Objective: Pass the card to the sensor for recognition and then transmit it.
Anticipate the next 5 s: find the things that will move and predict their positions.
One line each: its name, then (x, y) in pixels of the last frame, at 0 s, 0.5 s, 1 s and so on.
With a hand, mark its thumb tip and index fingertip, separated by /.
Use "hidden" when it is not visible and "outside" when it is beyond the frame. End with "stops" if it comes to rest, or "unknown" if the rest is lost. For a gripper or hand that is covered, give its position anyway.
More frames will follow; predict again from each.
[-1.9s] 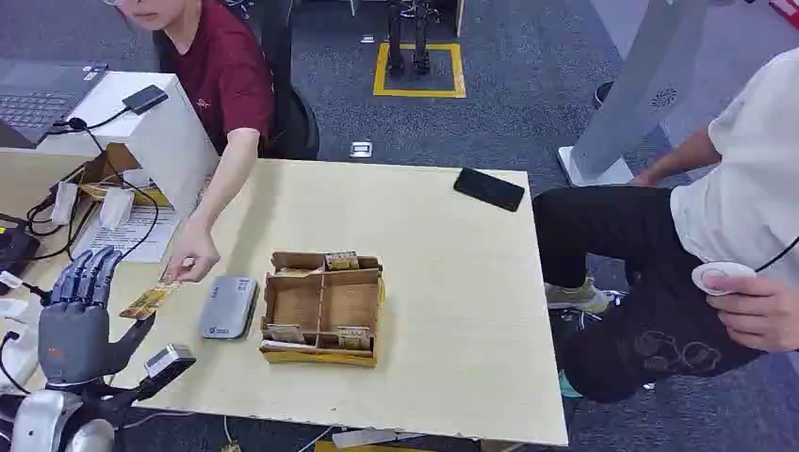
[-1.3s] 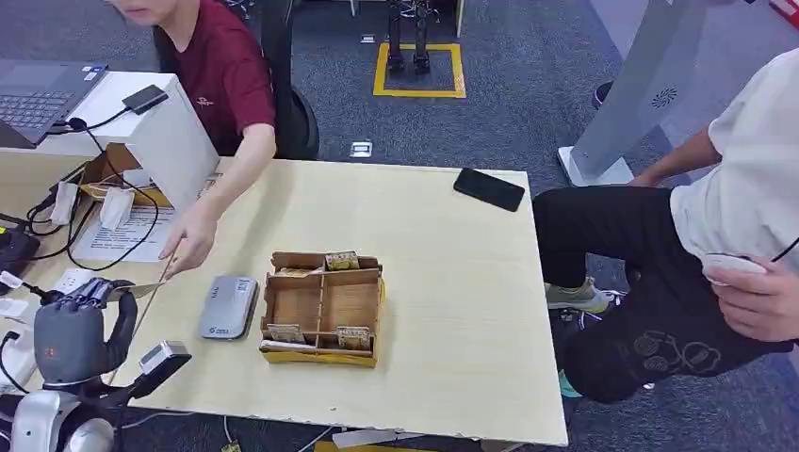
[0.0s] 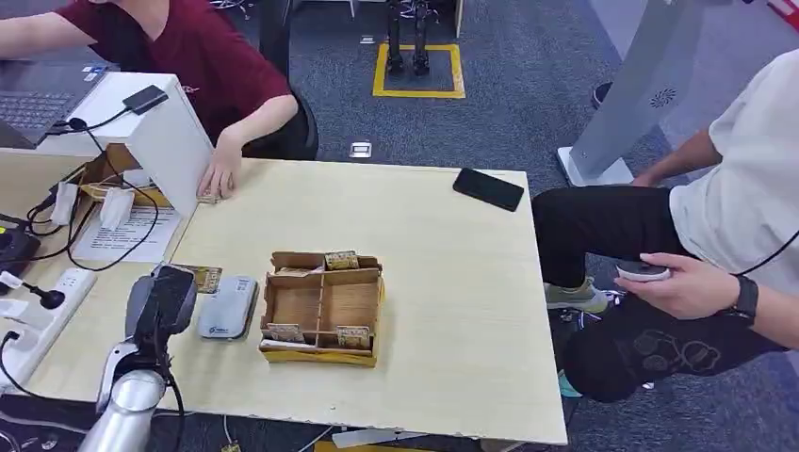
gold card: (195, 278) (206, 292) (206, 300) (215, 303) (208, 287) (141, 227) (149, 214) (157, 201) (194, 192) hidden (215, 187)
grey card reader: (228, 307) (228, 307) (228, 307) (231, 315) (248, 312) stops
white handheld controller: (643, 272) (632, 285) (621, 296) (624, 291) (675, 251) (632, 238) (678, 218) (725, 198) (736, 190) (705, 184) (673, 190)
robot hand: (184, 278)/(169, 268) (196, 291)/(182, 281) (205, 298)/(191, 287) (211, 302)/(198, 292) (201, 290)/(185, 287) (136, 235)/(120, 231) (142, 236)/(97, 214) (149, 238)/(73, 197) (230, 302)/(193, 240) (280, 348)/(286, 287) (289, 323)/(292, 264)
human hand on the left: (232, 187)/(213, 200) (226, 192)/(215, 199) (227, 191)/(216, 197) (230, 191)/(218, 199) (243, 189)/(227, 201) (211, 174)/(215, 187) (201, 184)/(202, 196) (192, 195)/(190, 204) (198, 190)/(196, 199) (207, 194)/(202, 205) (229, 196)/(218, 206)
human hand on the right: (640, 257)/(614, 281) (628, 270)/(608, 292) (617, 282)/(598, 305) (623, 277)/(603, 297) (682, 236)/(644, 251) (650, 231)/(611, 238) (693, 212)/(656, 212) (736, 192)/(702, 186) (746, 183)/(715, 179) (713, 176)/(684, 175) (682, 181)/(652, 182)

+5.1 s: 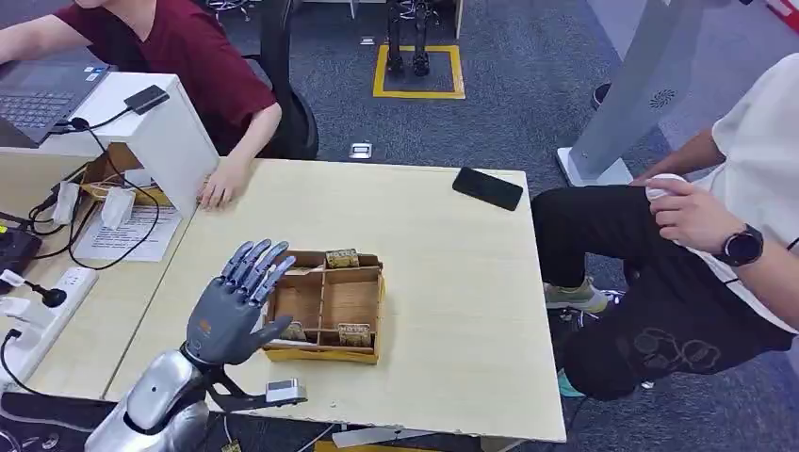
white handheld controller: (667, 191) (652, 203) (645, 205) (644, 202) (640, 198) (636, 197) (638, 195) (642, 195) (647, 196) (650, 198) (675, 183)
robot hand: (291, 318)/(293, 260) (292, 308)/(295, 248) (285, 310)/(290, 250) (283, 307)/(283, 247) (285, 304)/(282, 242) (287, 303)/(280, 238) (289, 303)/(283, 238) (289, 297)/(284, 248) (287, 286)/(286, 267) (286, 283)/(286, 272) (279, 278)/(279, 267)
human hand on the left: (233, 196)/(221, 206) (229, 185)/(222, 202) (230, 182)/(225, 202) (237, 182)/(230, 200) (272, 208)/(255, 219) (308, 250)/(283, 254) (303, 258)/(284, 263) (304, 259)/(290, 265) (309, 257)/(299, 264) (310, 256)/(301, 263) (304, 251)/(298, 263)
human hand on the right: (675, 182)/(645, 184) (662, 195)/(632, 196) (656, 199)/(625, 201) (654, 194)/(623, 195) (650, 191)/(619, 191) (646, 190)/(616, 191) (648, 189)/(618, 190) (652, 189)/(622, 191) (657, 191)/(626, 192) (660, 193)/(630, 194) (684, 178)/(653, 178)

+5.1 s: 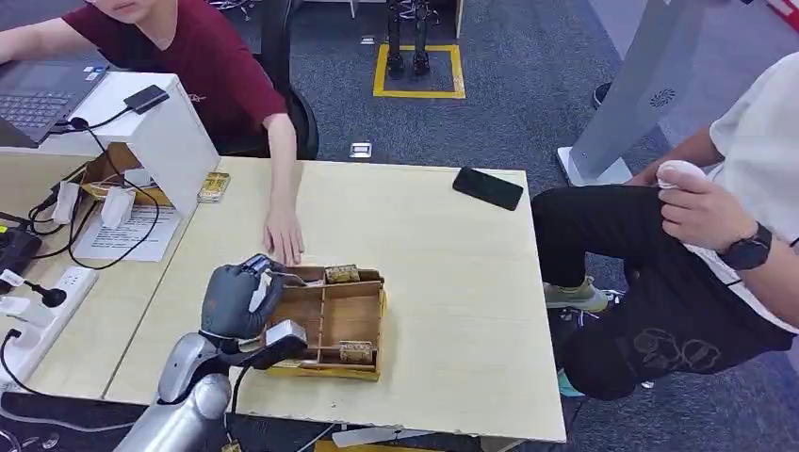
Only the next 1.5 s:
gold card: (283, 277) (264, 252) (245, 235) (227, 223)
white handheld controller: (682, 179) (668, 183) (637, 200) (633, 203)
robot hand: (277, 277)/(277, 266) (253, 252)/(258, 243) (235, 234)/(241, 225) (216, 222)/(221, 213)
human hand on the left: (302, 250)/(297, 263) (228, 183)/(226, 193) (222, 175)/(225, 186) (225, 208)/(238, 220)
human hand on the right: (690, 174)/(659, 174) (678, 178)/(646, 179) (650, 195)/(619, 198) (647, 198)/(615, 202)

